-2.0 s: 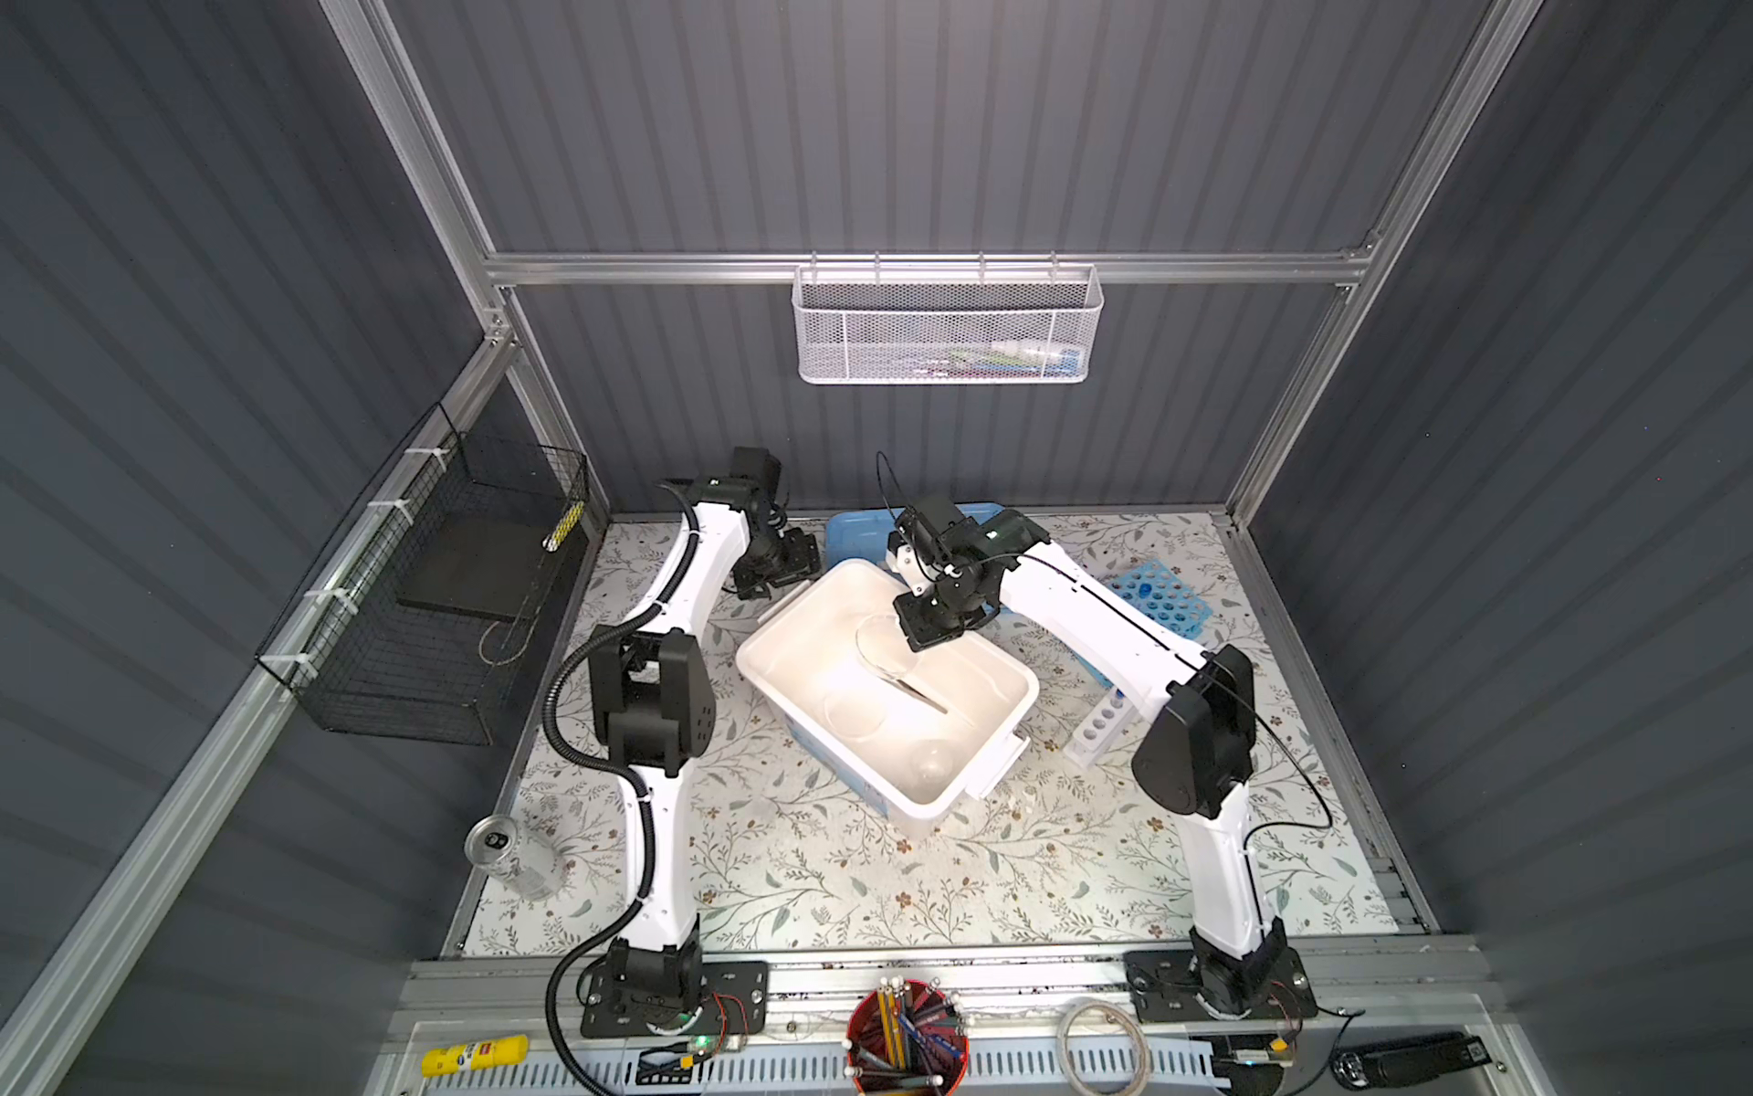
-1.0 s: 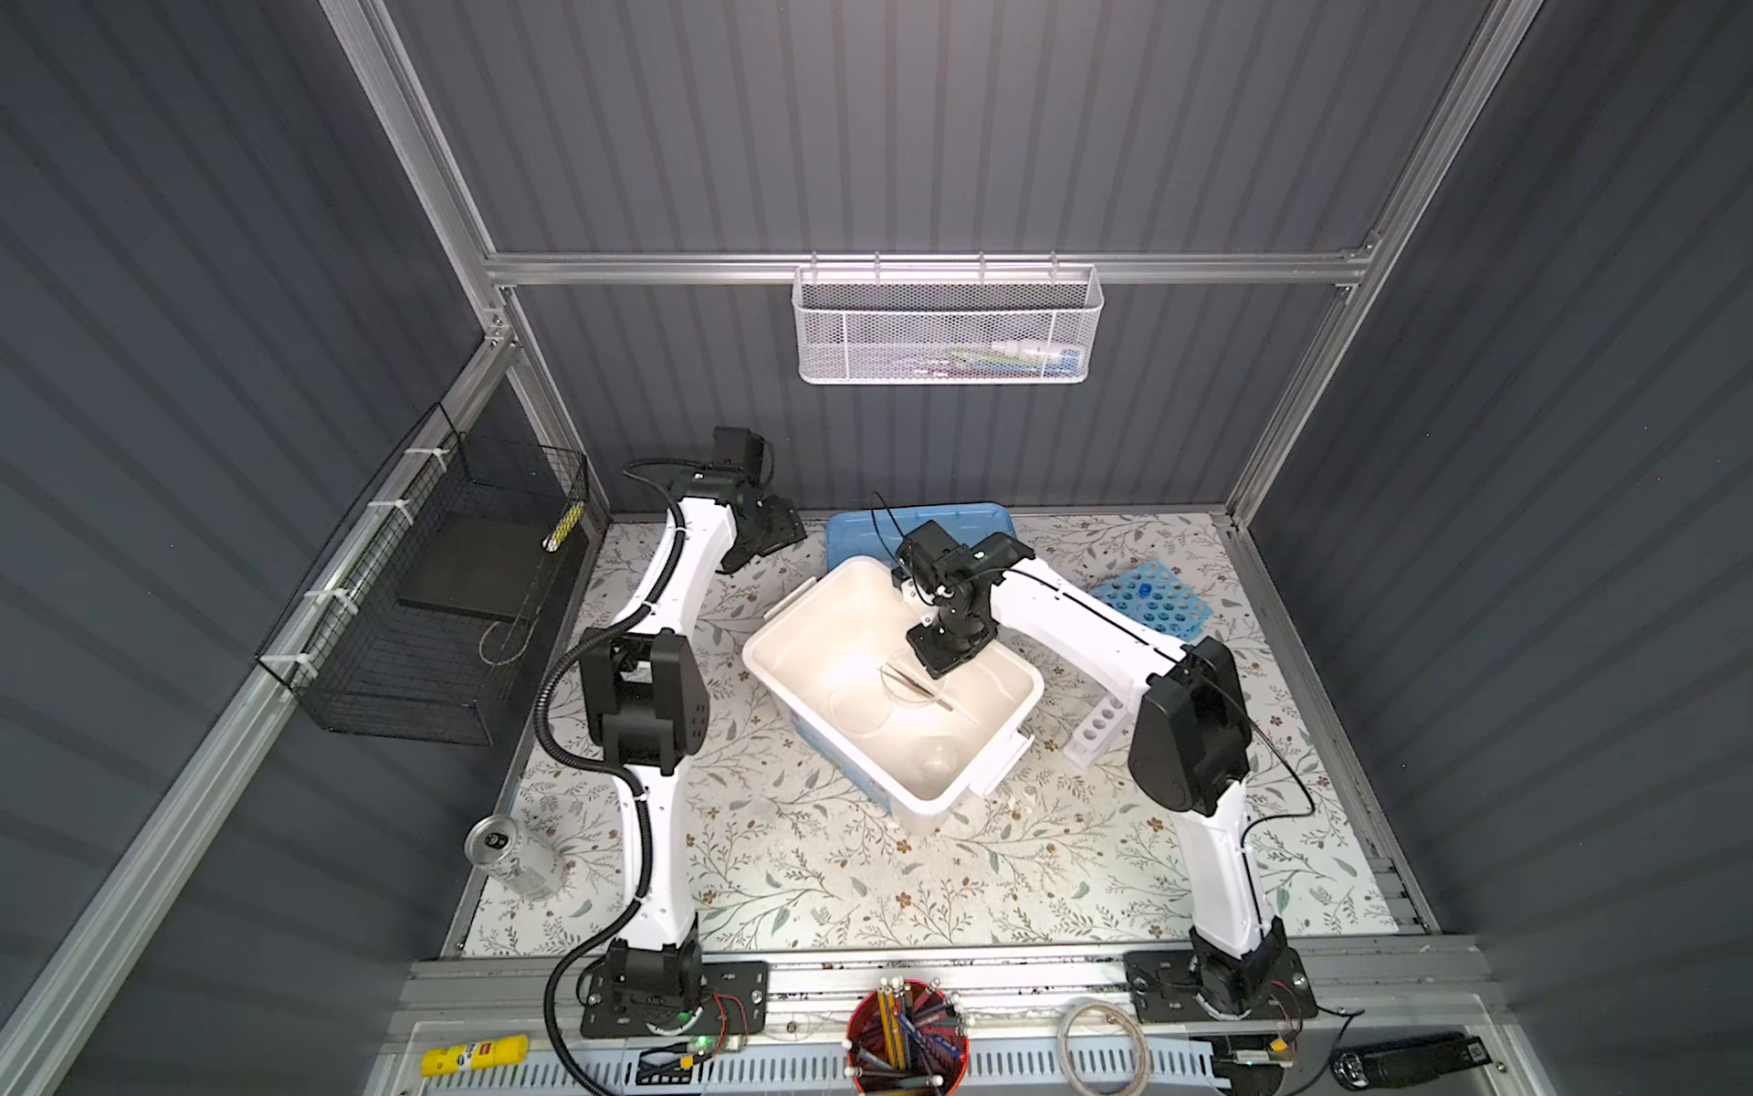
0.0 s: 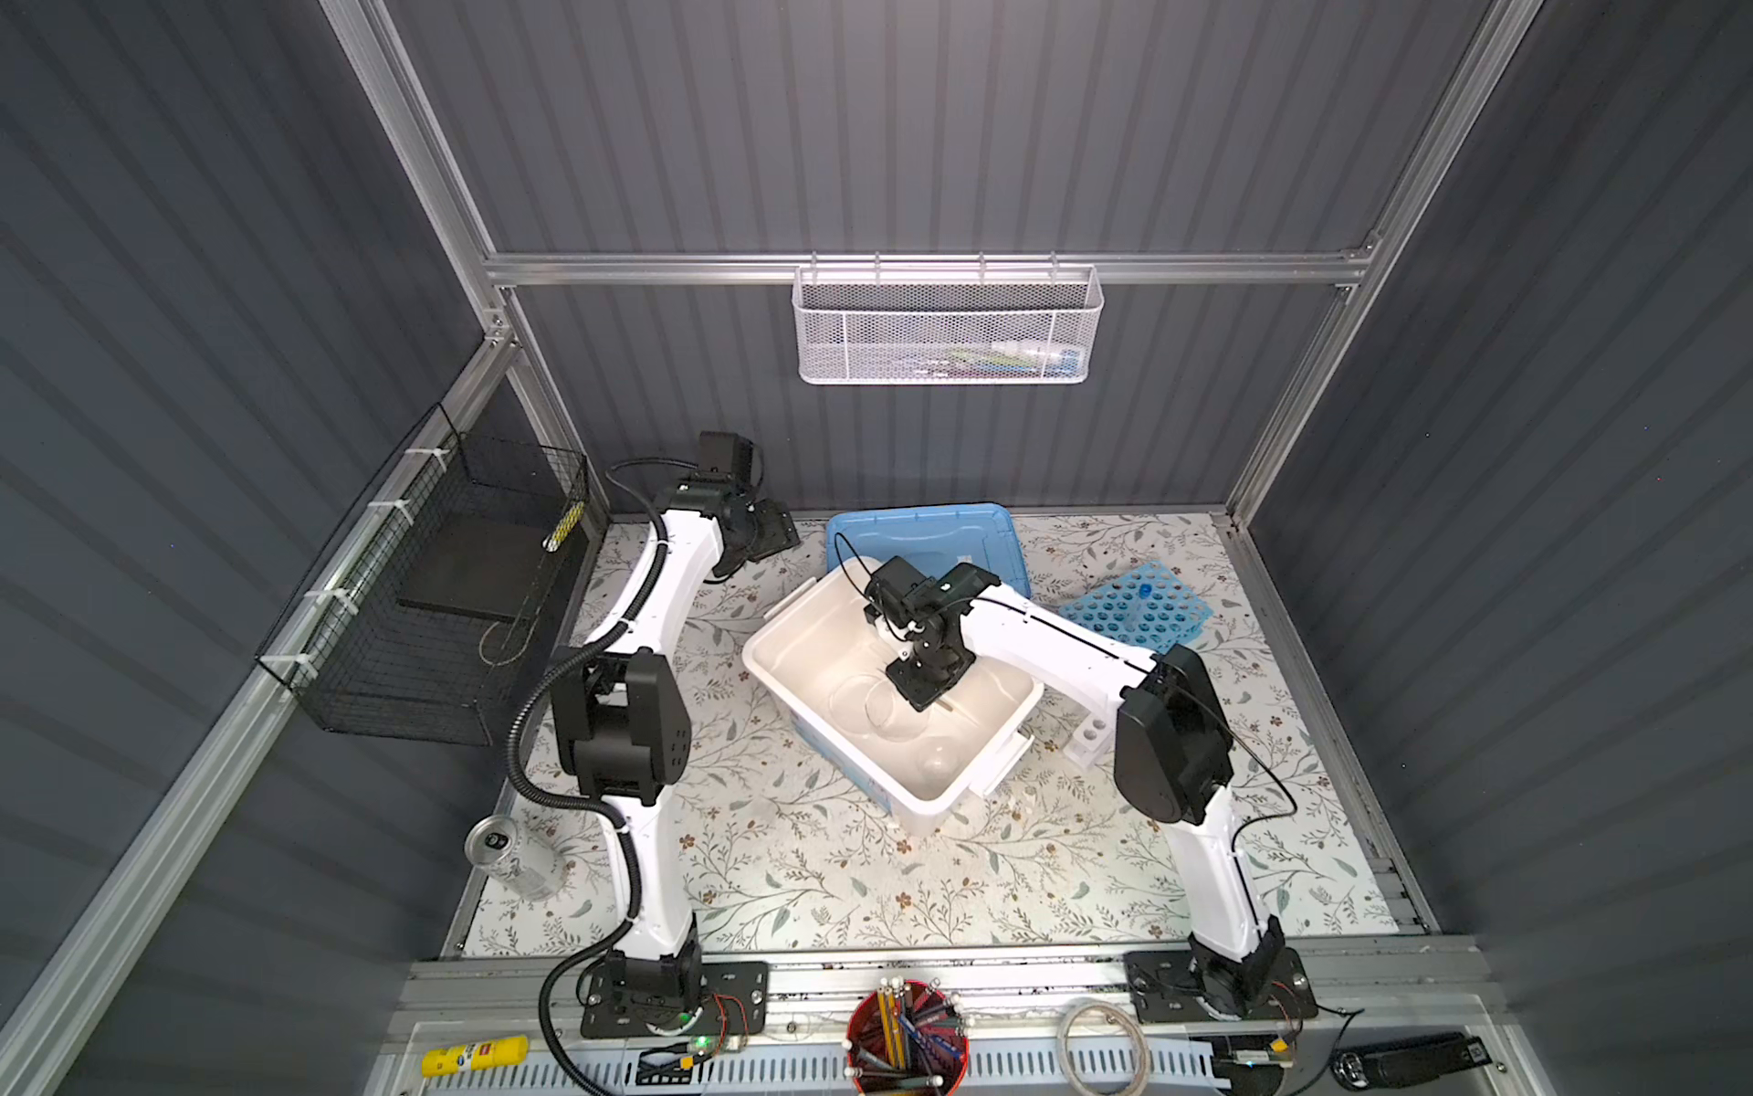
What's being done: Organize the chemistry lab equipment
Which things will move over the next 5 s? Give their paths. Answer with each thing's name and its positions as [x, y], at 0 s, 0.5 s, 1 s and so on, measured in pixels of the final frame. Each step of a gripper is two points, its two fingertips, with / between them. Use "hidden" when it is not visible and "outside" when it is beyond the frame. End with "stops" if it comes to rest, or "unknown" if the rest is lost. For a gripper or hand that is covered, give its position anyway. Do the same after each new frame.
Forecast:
robot's right gripper: [920, 693]/[921, 692] [928, 705]/[929, 703] [937, 696]/[939, 695] [934, 698]/[936, 697] [926, 689]/[927, 688] [939, 706]/[940, 705] [939, 706]/[940, 705] [933, 705]/[935, 704] [939, 704]/[940, 703] [957, 705]/[958, 704] [962, 703]/[963, 701]

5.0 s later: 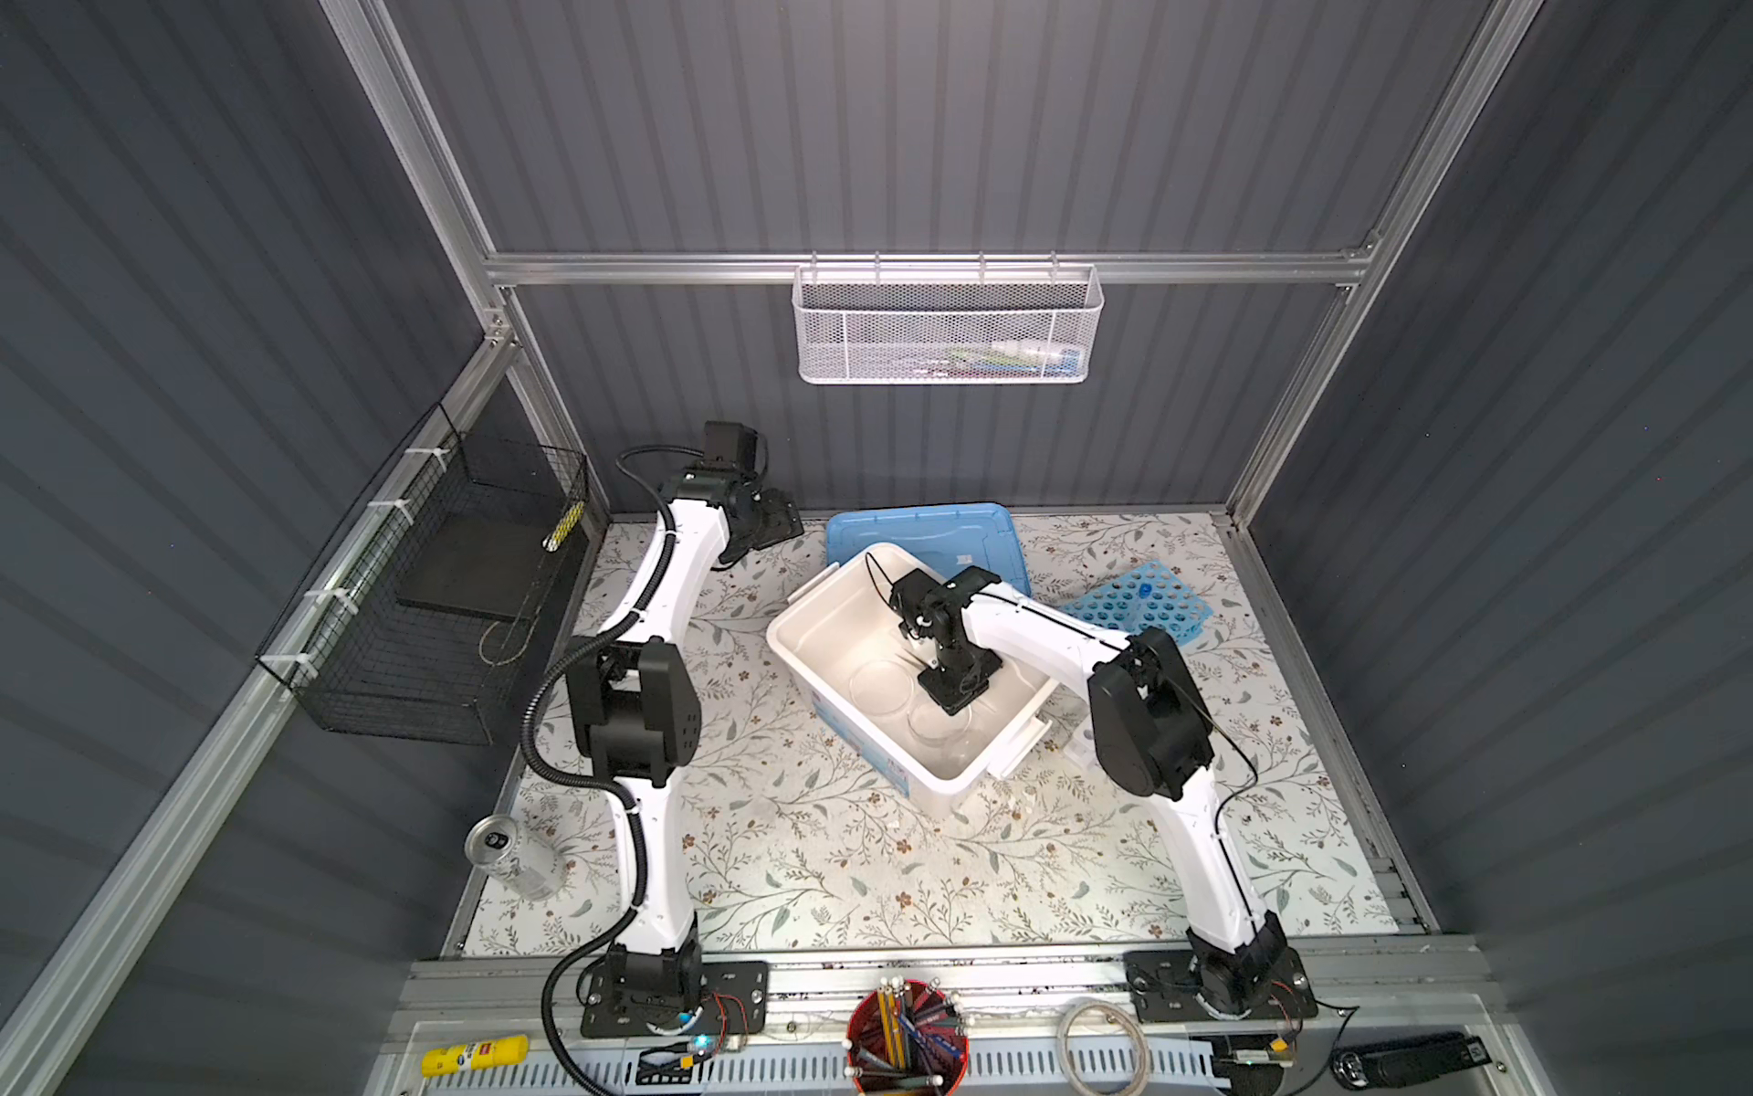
white plastic bin: [912, 674] [912, 674] [915, 674] [922, 671] [923, 671] [923, 671] [923, 671] [922, 669] [917, 659] [907, 644] [901, 636]
metal tweezers: [934, 671] [934, 671] [937, 671] [941, 669] [942, 669] [942, 669] [942, 669] [941, 666] [931, 655] [911, 640] [896, 632]
robot's left gripper: [747, 544]/[795, 526] [747, 544]/[795, 526] [748, 544]/[796, 526] [749, 544]/[796, 526] [748, 545]/[797, 525] [740, 550]/[793, 529] [789, 558]/[841, 540] [813, 598]/[869, 587] [802, 605]/[858, 597] [778, 622]/[836, 616] [769, 627]/[828, 622]
robot's right gripper: [962, 702]/[963, 701] [955, 698]/[958, 695] [963, 703]/[964, 702] [967, 702]/[976, 695] [961, 699]/[976, 687] [941, 650]/[962, 637] [977, 554]/[1010, 555] [1015, 538]/[1044, 545] [1028, 562]/[1056, 565] [1007, 587]/[1033, 589] [1005, 589]/[1029, 590]

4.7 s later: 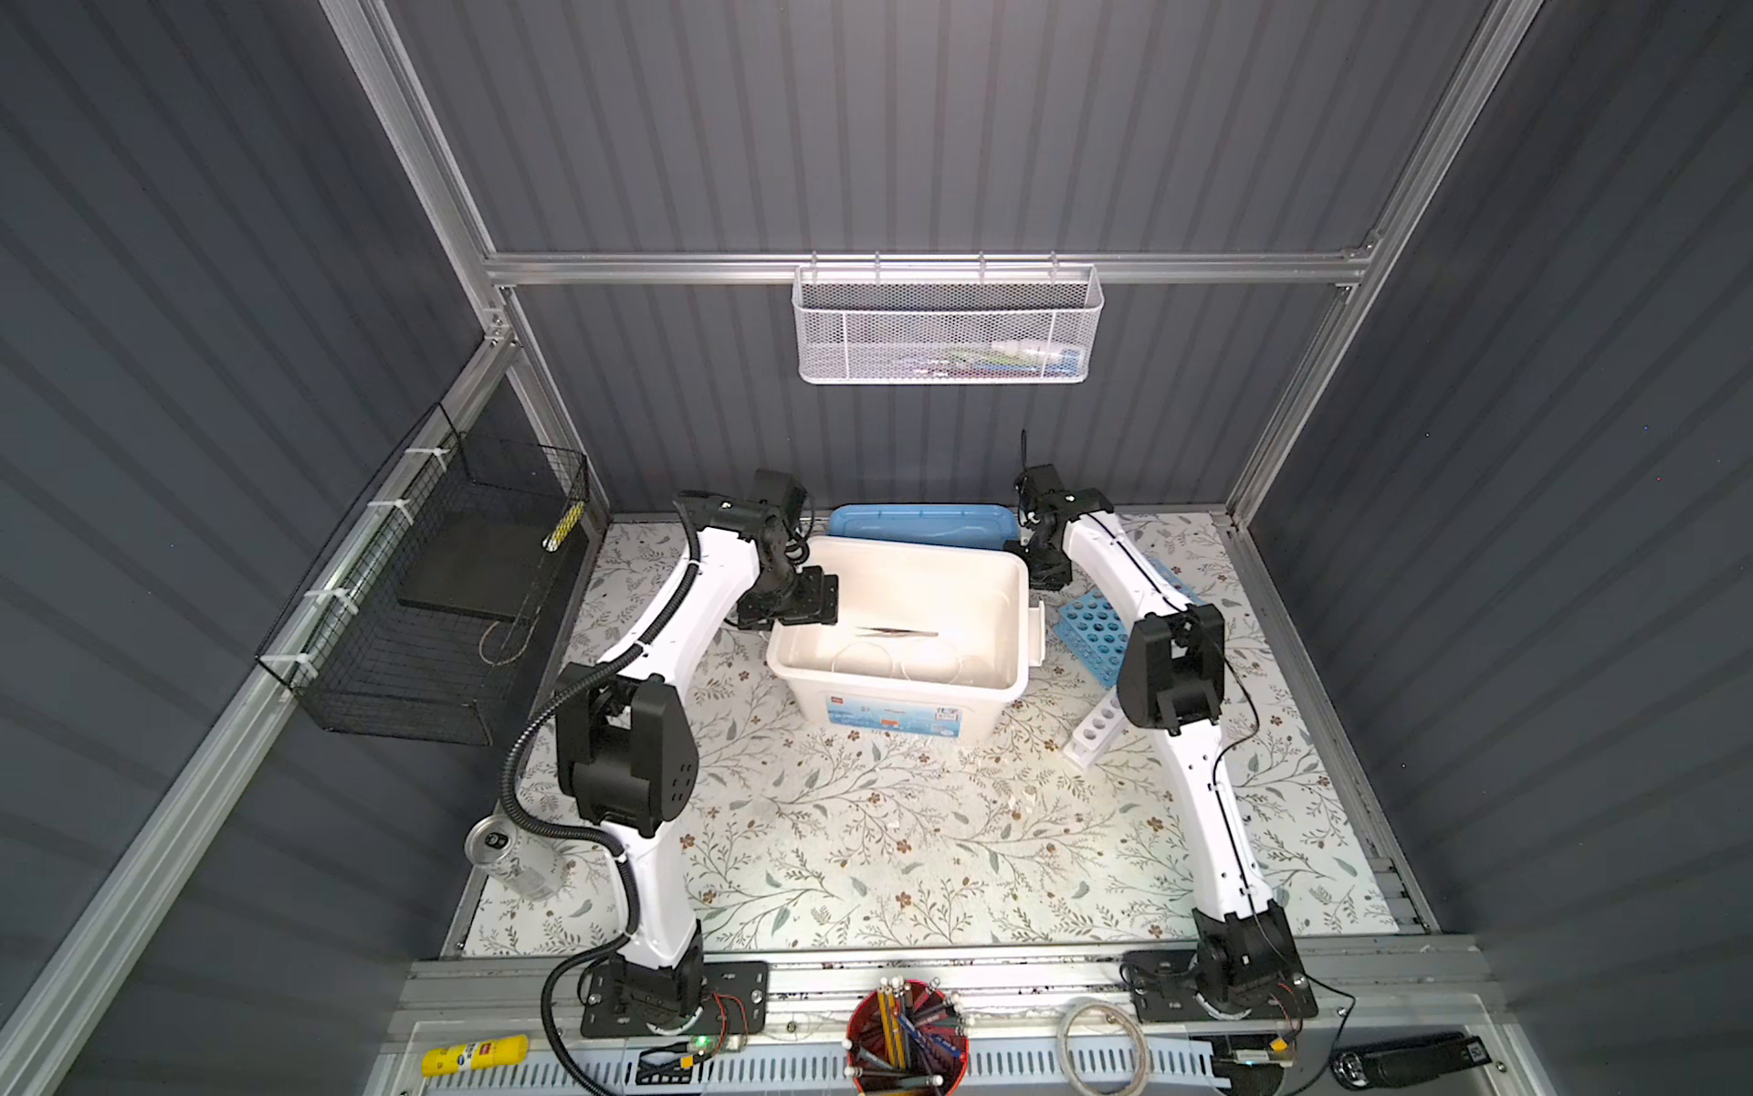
white plastic bin: [901, 636] [901, 636] [901, 636] [904, 647] [907, 671] [893, 701] stops
metal tweezers: [898, 633] [895, 631] [893, 630] [903, 642] [915, 663] [912, 690] stops
robot's left gripper: [773, 626]/[830, 621] [770, 619]/[829, 614] [761, 612]/[821, 607] [768, 629]/[825, 623] [762, 657]/[820, 646] [749, 678]/[808, 662] [753, 604]/[816, 589] [777, 569]/[835, 558] [773, 566]/[829, 554] stops
robot's right gripper: [1005, 585]/[1030, 586] [1005, 592]/[1026, 594] [1001, 597]/[1024, 600] [977, 561]/[1003, 565] [943, 614]/[968, 615] [935, 625]/[964, 622] [990, 561]/[1020, 564] [1009, 580]/[1031, 582] [1019, 582]/[1034, 584] stops

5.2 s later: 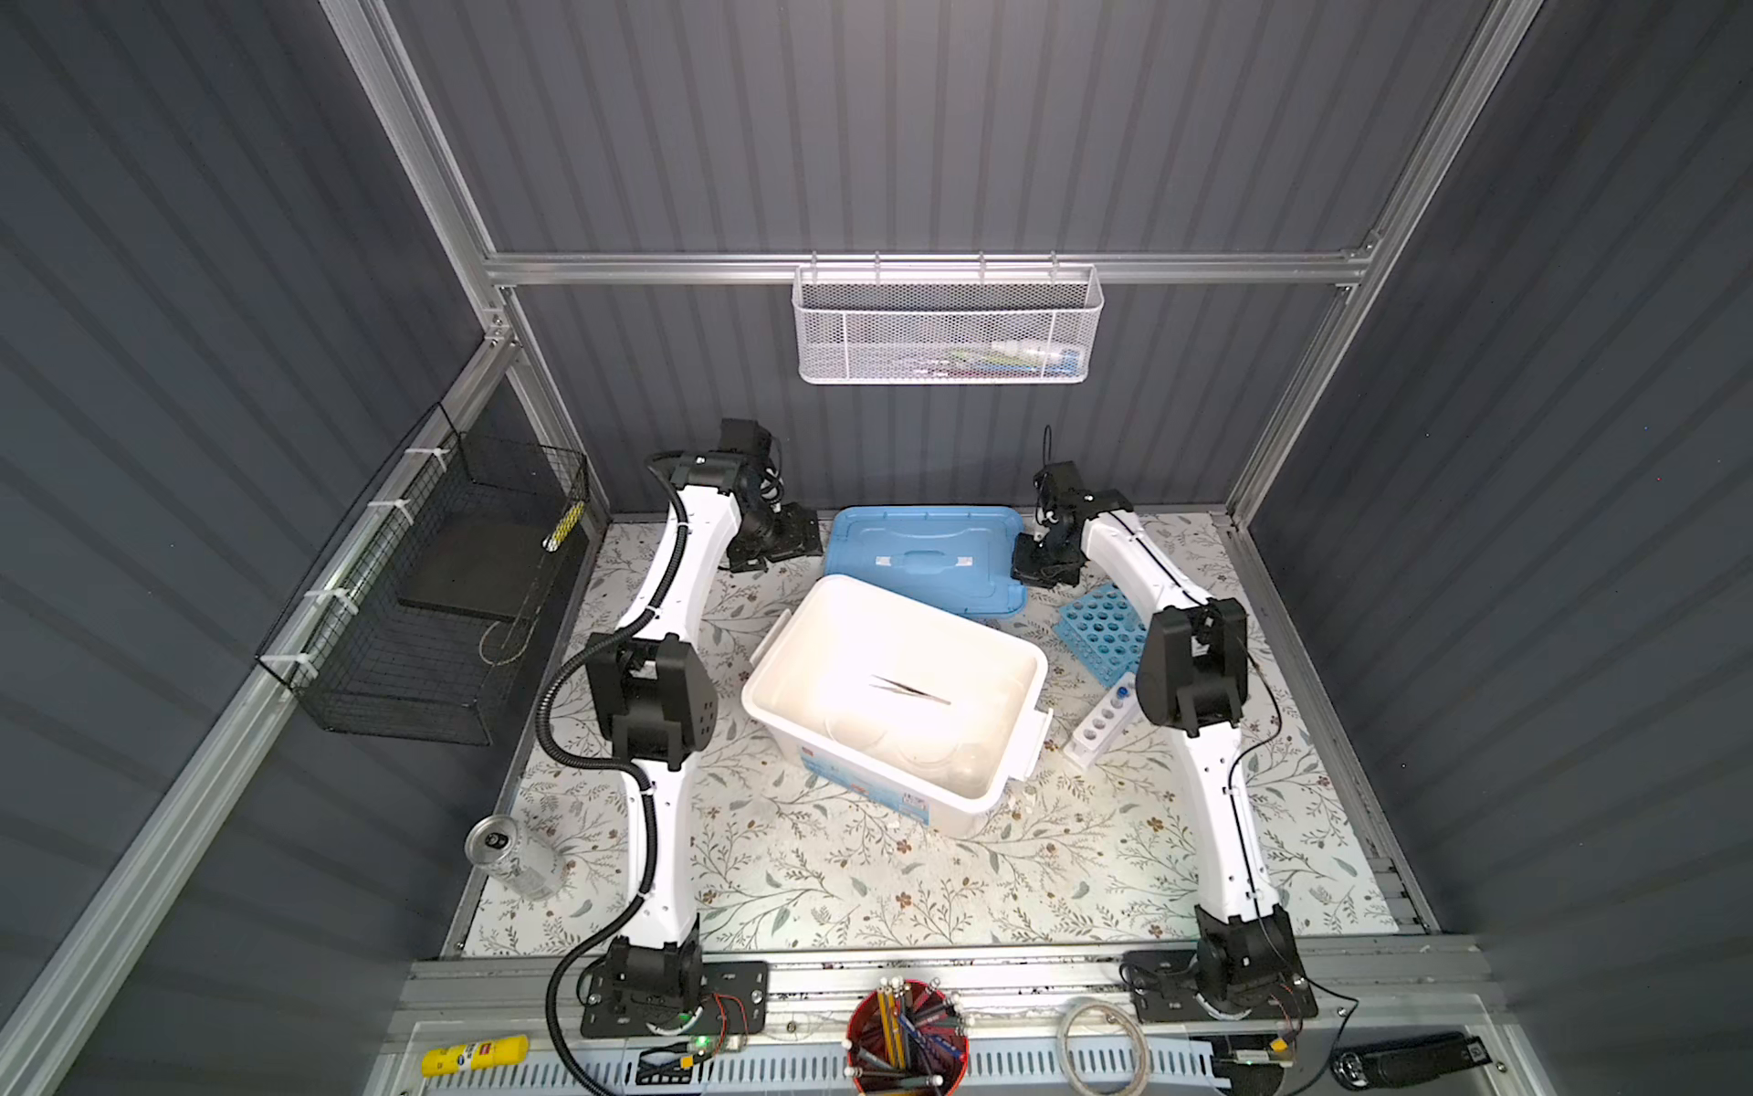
blue plastic lid: [923, 559] [923, 523] [920, 512] [918, 507] [901, 501] [883, 489] [873, 496] [866, 516] [855, 541] stops
robot's left gripper: [764, 564]/[817, 551] [765, 566]/[816, 549] [768, 551]/[817, 531] [780, 534]/[823, 511] [794, 529]/[825, 507] [782, 513]/[806, 493] [767, 531]/[790, 507] [753, 557]/[779, 532] [746, 572]/[774, 548] stops
robot's right gripper: [1021, 581]/[1022, 582] [1022, 549]/[1024, 549] [1028, 537]/[1029, 537] [1026, 534]/[1028, 535] [1014, 533]/[1015, 533] [1000, 531]/[1002, 533] [1001, 504]/[1035, 517] [982, 526]/[1036, 497] [965, 598]/[1009, 546] [952, 659]/[981, 599] [936, 622]/[961, 565]

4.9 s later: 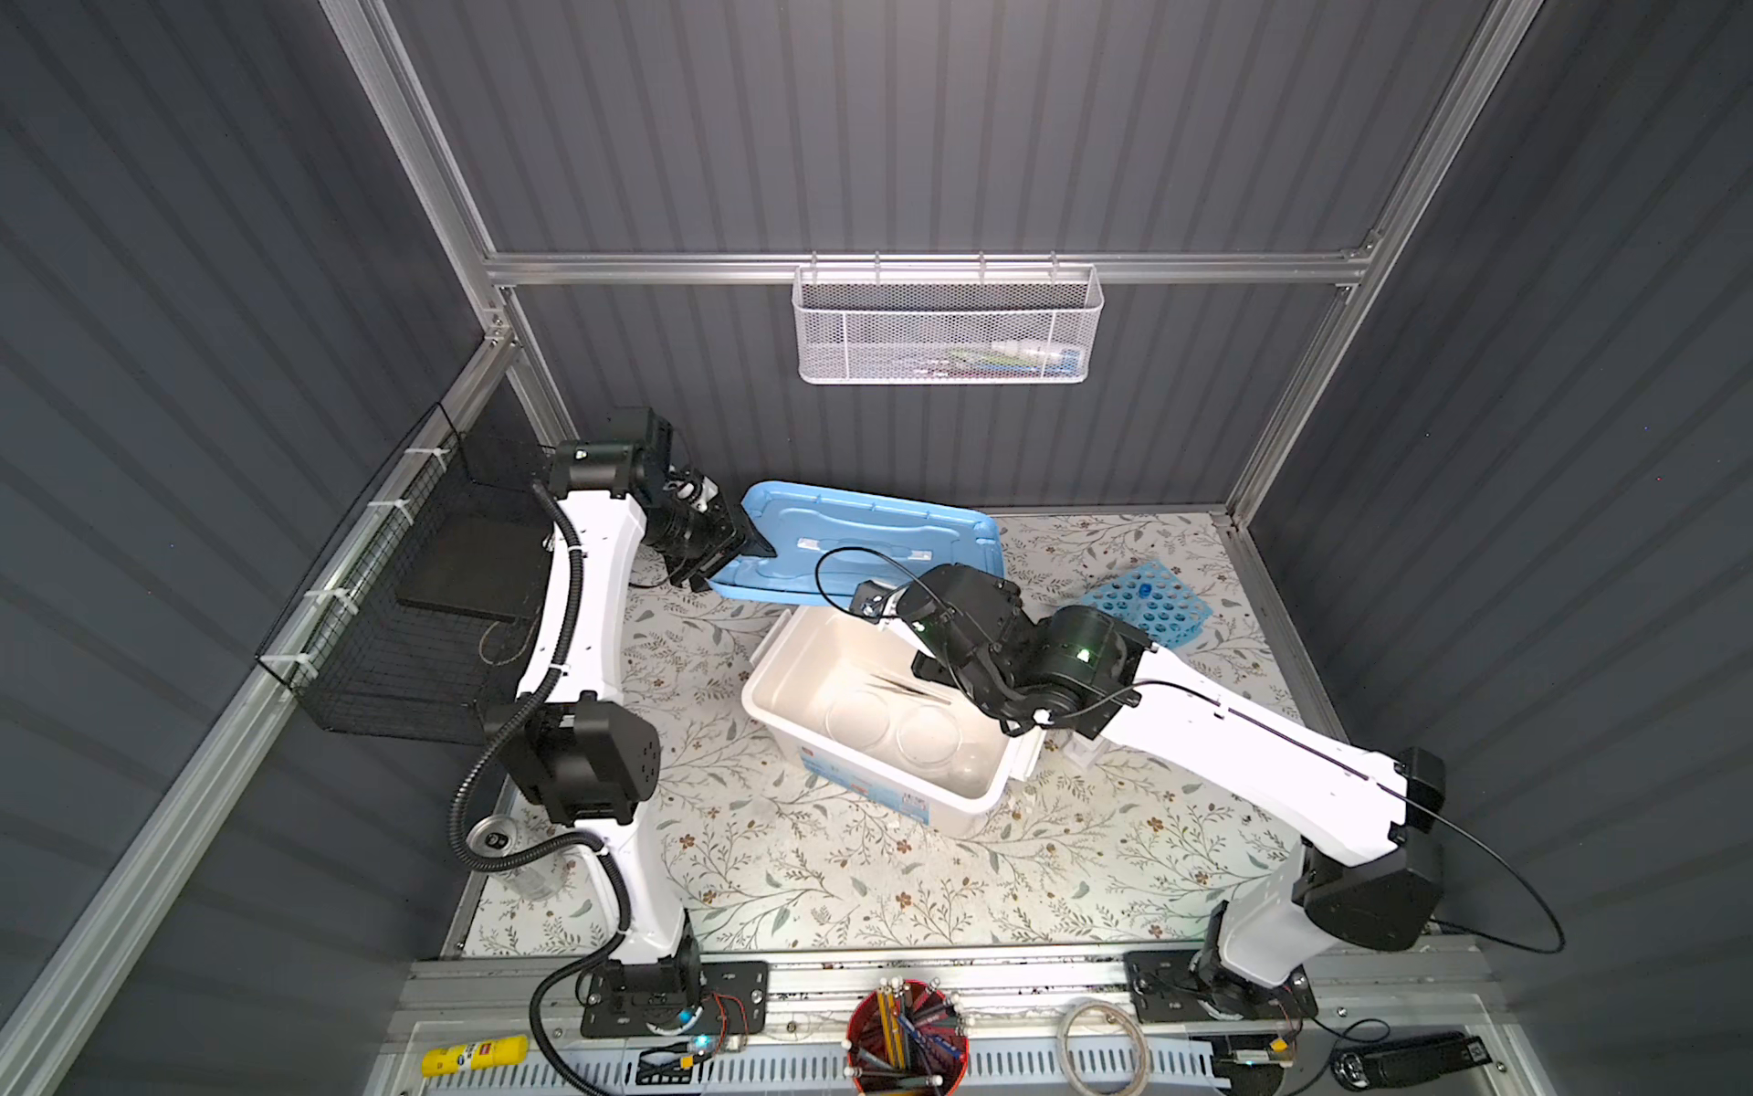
blue plastic lid: [860, 548] [865, 548] [857, 544] [856, 529] [926, 467] [898, 483] [871, 488] [852, 485] [847, 479] [855, 504] [827, 530]
robot's left gripper: [743, 578]/[772, 554] [749, 578]/[777, 554] [754, 567]/[782, 539] [736, 484]/[775, 438] [706, 482]/[743, 437] [716, 492]/[752, 457] [735, 495]/[760, 465] [742, 466]/[751, 447] [744, 452]/[746, 444] [755, 452]/[756, 443] [752, 427]/[752, 425]
robot's right gripper: [935, 634]/[960, 575] [939, 608]/[946, 588] [946, 614]/[949, 599] [967, 602]/[974, 588] [1003, 558]/[1012, 547] [970, 555]/[977, 549] [950, 537]/[954, 536] [935, 534]/[937, 536] [926, 523]/[927, 528] [927, 508]/[935, 522] [989, 517]/[1022, 539]

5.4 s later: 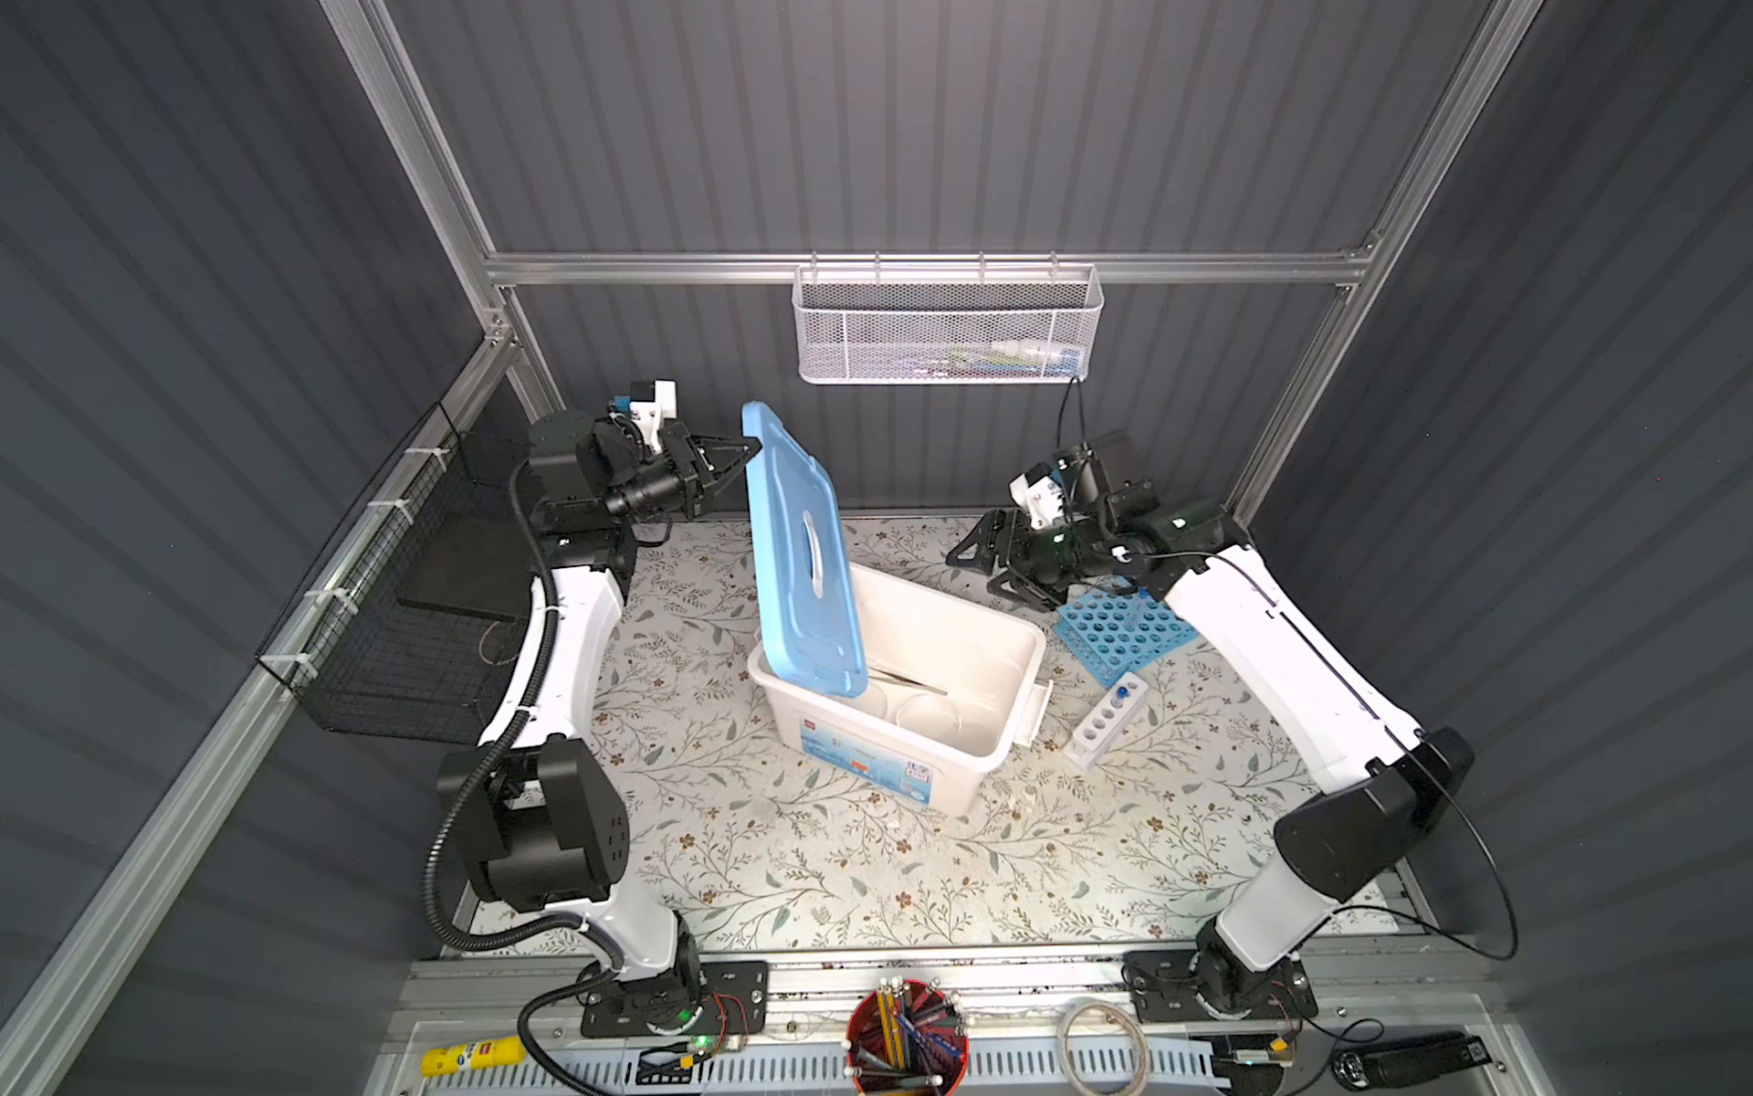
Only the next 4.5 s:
blue plastic lid: [805, 551] [808, 560] [804, 584] [822, 615] [838, 632] [849, 641] [849, 641] [855, 641] stops
robot's left gripper: [755, 444]/[755, 443] [753, 454]/[753, 453] [751, 485]/[751, 483] [736, 540]/[741, 535] [726, 608]/[743, 595] [712, 627]/[743, 605] [712, 620]/[745, 595] [720, 614]/[753, 590] [735, 616]/[769, 593] [756, 629]/[792, 606]
robot's right gripper: [948, 561]/[987, 587] [899, 606]/[940, 637] [889, 618]/[932, 645] [891, 640]/[938, 659] [905, 643]/[954, 658] [914, 644]/[965, 655] [944, 625]/[1000, 632] [942, 609]/[996, 623] [908, 611]/[955, 629] [903, 627]/[948, 642]

